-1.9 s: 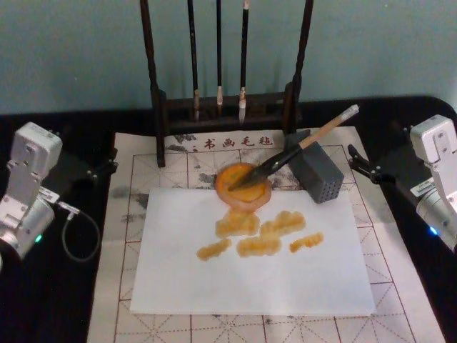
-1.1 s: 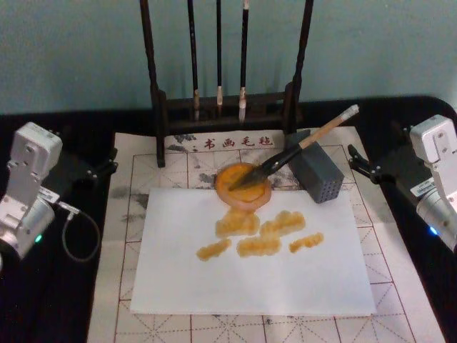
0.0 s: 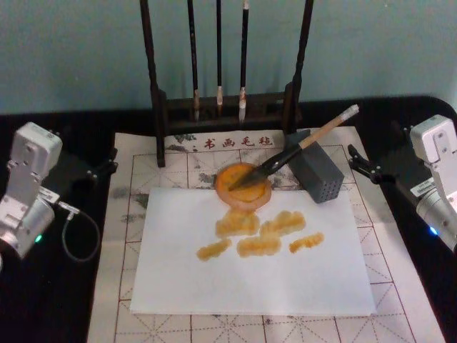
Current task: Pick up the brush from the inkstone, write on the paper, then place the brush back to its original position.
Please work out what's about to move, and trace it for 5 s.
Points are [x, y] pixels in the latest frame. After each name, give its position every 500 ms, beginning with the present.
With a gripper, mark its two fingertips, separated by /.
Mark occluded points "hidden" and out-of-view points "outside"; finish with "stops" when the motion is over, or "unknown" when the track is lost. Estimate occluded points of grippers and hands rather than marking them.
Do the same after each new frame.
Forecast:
robot's right gripper: [352, 146]/[393, 122] [352, 146]/[393, 122] [352, 145]/[393, 122] [346, 145]/[385, 130] [336, 137]/[368, 139] [331, 124]/[354, 140] [323, 114]/[343, 135] [318, 110]/[337, 132] [316, 107]/[336, 130] [316, 107]/[336, 130] [319, 111]/[332, 126]

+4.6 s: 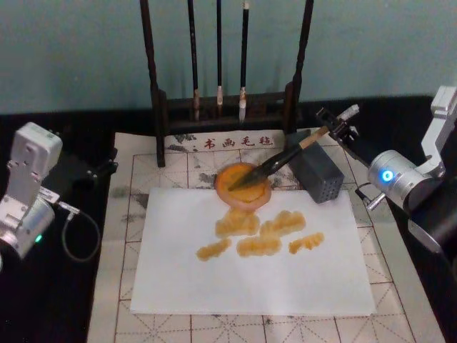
calligraphy brush with wooden handle: [291, 152] [291, 152] [291, 152] [291, 152] [293, 141] [295, 137] [300, 140] [302, 148] [311, 149] [323, 147] [328, 139]
robot's right gripper: [317, 107]/[335, 130] [321, 112]/[331, 125] [325, 117]/[329, 122] [325, 117]/[329, 122] [326, 106]/[330, 111] [328, 97]/[332, 102] [332, 104]/[336, 109] [334, 111]/[338, 115] [345, 112]/[349, 116] [357, 110]/[361, 114] [365, 101]/[370, 105]

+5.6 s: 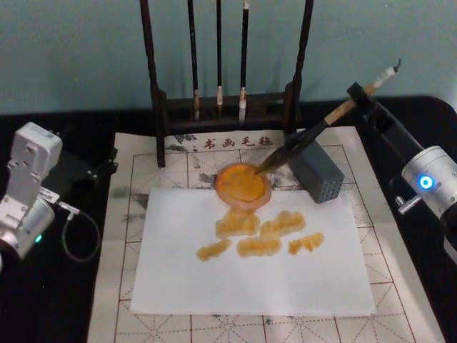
calligraphy brush with wooden handle: [321, 126] [308, 126] [303, 150] [301, 177] [299, 190] [301, 195] [301, 200] [299, 209] [295, 222] [293, 228] [294, 214]
robot's right gripper: [355, 86]/[359, 89] [334, 85]/[340, 86] [324, 108]/[329, 106] [318, 137]/[324, 132] [313, 152]/[318, 146] [313, 157]/[319, 151] [312, 163]/[318, 157] [309, 174]/[314, 167] [303, 189]/[308, 181] [300, 196]/[305, 188] [304, 183]/[309, 175]

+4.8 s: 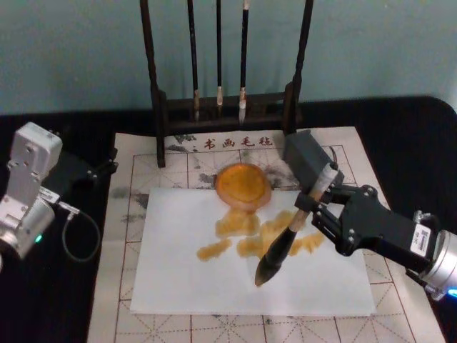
calligraphy brush with wooden handle: [293, 229] [297, 192] [301, 150] [303, 124] [301, 121] [297, 126] [292, 132] [287, 138] [286, 140] stops
robot's right gripper: [301, 194]/[306, 185] [310, 159]/[315, 152] [322, 104]/[328, 100] [329, 78]/[335, 78] [330, 80]/[335, 82] [328, 86]/[333, 89] [322, 94]/[326, 99] [319, 101]/[323, 106] [317, 104]/[321, 108] stops

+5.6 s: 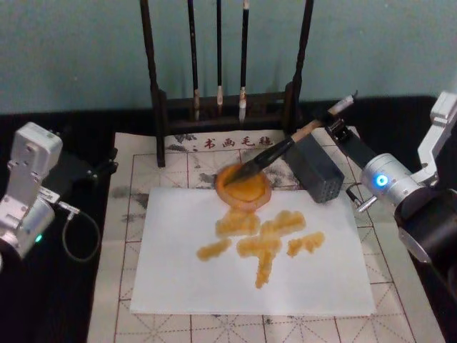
robot's right gripper: [319, 110]/[322, 115] [321, 114]/[324, 119] [321, 116]/[324, 122] [321, 116]/[324, 121] [318, 112]/[325, 124] [315, 106]/[329, 129] [317, 106]/[332, 131] [332, 119]/[347, 144] [327, 129]/[356, 141] [311, 147]/[351, 138] [303, 162]/[344, 142]

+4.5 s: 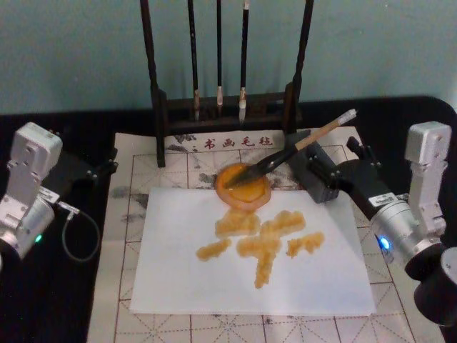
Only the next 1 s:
robot's right gripper: [311, 147]/[351, 138] [303, 162]/[344, 142] [304, 161]/[345, 142]

